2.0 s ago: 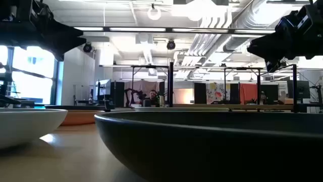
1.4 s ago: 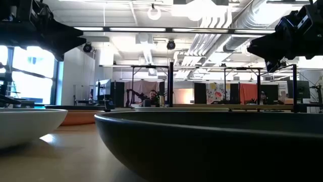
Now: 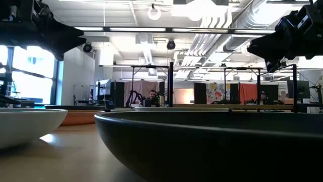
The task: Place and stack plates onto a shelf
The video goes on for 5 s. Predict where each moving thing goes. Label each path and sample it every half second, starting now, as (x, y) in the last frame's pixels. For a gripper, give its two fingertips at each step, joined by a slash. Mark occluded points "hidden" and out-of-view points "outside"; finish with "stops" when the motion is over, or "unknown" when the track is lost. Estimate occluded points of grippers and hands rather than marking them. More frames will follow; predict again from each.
pale pink plate: hidden hidden hidden hidden hidden hidden hidden hidden hidden (302, 120) (287, 87)
robot's left gripper: (87, 40)/(84, 34) (86, 29)/(84, 21) (85, 28)/(84, 19) (83, 31)/(83, 22) (78, 0)/outside outside (93, 24)/(96, 17) stops
robot's right gripper: (252, 44)/(249, 49) (252, 44)/(249, 49) (252, 43)/(249, 50) (250, 40)/(247, 47) outside/(254, 5) (255, 22)/(257, 31) (262, 61)/(269, 67) (278, 101)/(288, 104) (286, 125)/(294, 125) (295, 124)/(295, 124) (270, 66)/(270, 66)

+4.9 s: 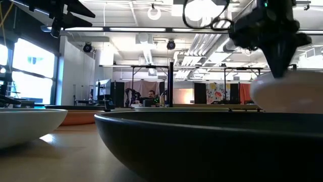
pale pink plate: (294, 93) (259, 64) (258, 81) (254, 92) (256, 95) (259, 99) stops
robot's left gripper: (93, 25)/(96, 18) (93, 25)/(96, 18) (93, 25)/(96, 18) (93, 25)/(96, 18) (93, 25)/(96, 18) (93, 25)/(96, 18) (95, 25)/(97, 18) (101, 37)/(102, 30) (110, 30)/(111, 28) (126, 40)/(126, 40) (128, 77)/(126, 78)
robot's right gripper: (279, 78)/(279, 78) (247, 53)/(247, 53) (248, 77)/(248, 77) (246, 87)/(246, 87) (246, 90)/(246, 90) (242, 90)/(243, 90) (241, 90)/(242, 90) (225, 67)/(226, 68) (198, 9)/(199, 11) outside outside

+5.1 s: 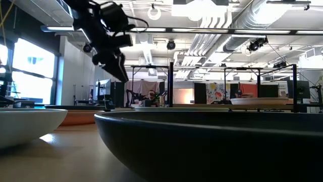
pale green plate: (128, 112) (128, 112) (128, 112) (128, 112) (126, 108) (118, 81) (115, 49) (128, 33) (137, 23) (138, 21) (137, 20)
robot's left gripper: (128, 82)/(126, 83) (126, 102)/(123, 104) (126, 112)/(123, 115) (124, 116)/(122, 117) (122, 111)/(122, 111) (108, 82)/(108, 82) (96, 49)/(96, 49) (102, 39)/(102, 39) (112, 31)/(112, 32) (114, 30)/(113, 31) (115, 30)/(111, 34)
robot's right gripper: outside outside outside outside outside outside/(199, 4) (170, 8)/(175, 14) (160, 14)/(166, 20) (161, 15)/(167, 21) (163, 18)/(164, 18) (164, 18)/(164, 18)

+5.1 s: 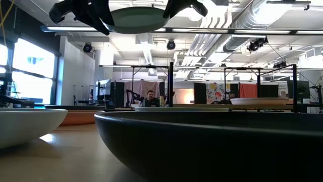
pale green plate: (136, 20) (168, 20) (196, 23) (210, 39) (223, 56) (236, 67) (244, 74) (247, 77) (247, 77) (243, 77) (238, 73)
robot's left gripper: (116, 30)/(111, 35) (119, 24)/(116, 28) (120, 23)/(119, 27) (120, 29)/(121, 33) (117, 34)/(118, 38) (115, 35)/(116, 39) (116, 35)/(117, 39) (116, 35)/(117, 39) (116, 35)/(117, 39) (115, 36)/(116, 40) (114, 36)/(116, 40)
robot's right gripper: (164, 18)/(164, 19) (181, 19)/(181, 19) (220, 15)/(220, 15) (237, 28)/(237, 28) (242, 55)/(242, 55) (259, 58)/(259, 58) (263, 66)/(263, 66) (267, 66)/(267, 66) (268, 66)/(268, 66) (262, 68)/(262, 68) (262, 68)/(263, 68)

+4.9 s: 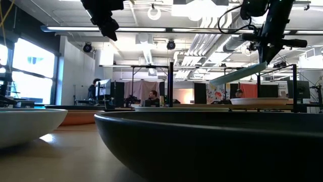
pale pink plate: (259, 101) (259, 101) (259, 101) (259, 101) (259, 101) (256, 101) (244, 101) (236, 101) (235, 101) (232, 101) (230, 101)
pale green plate: (238, 74) (235, 69) (237, 69) (245, 75) (251, 79) (250, 82) (241, 86) (236, 92) (235, 94) (233, 94) (231, 95)
robot's right gripper: (262, 68)/(262, 68) (263, 66)/(263, 66) (266, 63)/(266, 63) (274, 67)/(274, 67) (278, 66)/(278, 66) (274, 69)/(274, 69) (263, 75)/(263, 75) (263, 88)/(263, 88) (264, 91)/(264, 91) (258, 92)/(258, 92) (257, 92)/(257, 92)

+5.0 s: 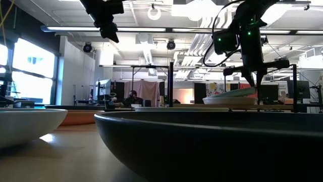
pale green plate: (231, 95) (231, 95) (230, 95) (227, 97) stops
robot's left gripper: (117, 39)/(118, 42) (117, 38)/(118, 42) (117, 38)/(118, 42) (117, 38)/(118, 42) (117, 38)/(118, 42) (117, 38)/(118, 42) (117, 38)/(118, 42) (118, 39)/(119, 42) (118, 39)/(119, 42) (119, 40)/(121, 42) (110, 51)/(112, 52)
robot's right gripper: (257, 92)/(257, 92) (256, 93)/(256, 93) (256, 93)/(256, 93) (251, 93)/(254, 93) (245, 87)/(253, 87) (245, 88)/(253, 87) (249, 90)/(256, 89) (249, 94)/(256, 93) (250, 94)/(257, 94) (252, 81)/(258, 82) (279, 59)/(283, 66)

